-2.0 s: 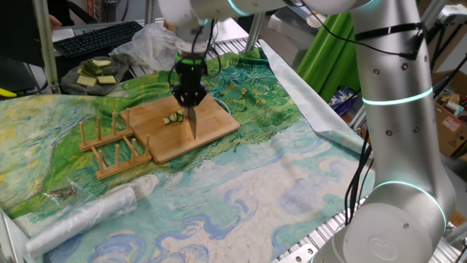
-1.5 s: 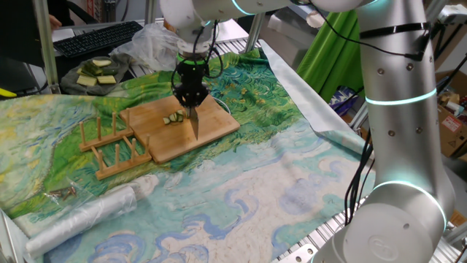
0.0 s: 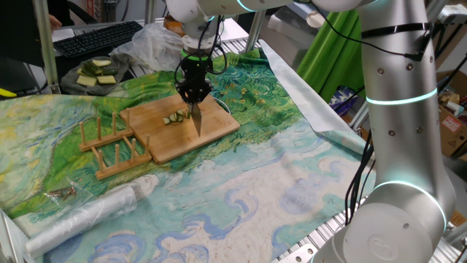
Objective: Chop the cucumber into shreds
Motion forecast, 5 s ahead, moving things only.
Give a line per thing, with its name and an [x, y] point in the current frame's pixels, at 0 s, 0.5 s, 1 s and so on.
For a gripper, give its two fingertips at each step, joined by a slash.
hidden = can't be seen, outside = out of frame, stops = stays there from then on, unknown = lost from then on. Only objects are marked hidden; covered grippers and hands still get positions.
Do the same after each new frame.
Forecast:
steel cleaver knife: [195, 107] [195, 108] [194, 112] [193, 113] [192, 108] [194, 103] [190, 100] [185, 102] [181, 103] [183, 103] [176, 103]
gripper: [191, 111]/[192, 111] [191, 111]/[192, 111] [191, 115]/[191, 115] [190, 118]/[190, 118] [189, 116]/[190, 116] [190, 109]/[190, 109] [187, 104]/[188, 104] [179, 104]/[180, 104] stops

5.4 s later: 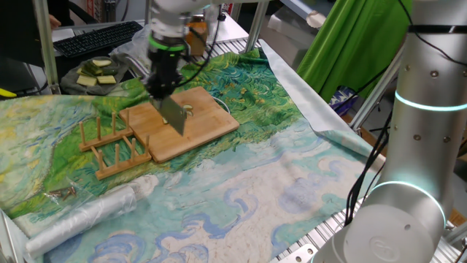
steel cleaver knife: [165, 103] [144, 111] [137, 117] [135, 126] [135, 134] [135, 137] [135, 138] [134, 138] [134, 137] [133, 136] [129, 134]
gripper: [157, 107]/[157, 107] [138, 112]/[139, 112] [131, 118]/[132, 118] [129, 127]/[130, 127] [129, 136]/[130, 136] [129, 139]/[129, 139] [129, 139]/[129, 139] [129, 139]/[129, 139] [128, 139]/[131, 138] [125, 138]/[131, 137] [124, 131]/[131, 130]

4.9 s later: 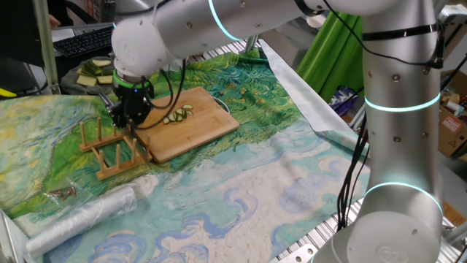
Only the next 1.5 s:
gripper: [124, 133]/[131, 132] [126, 121]/[132, 120] [135, 112]/[141, 111] [150, 109]/[155, 107]

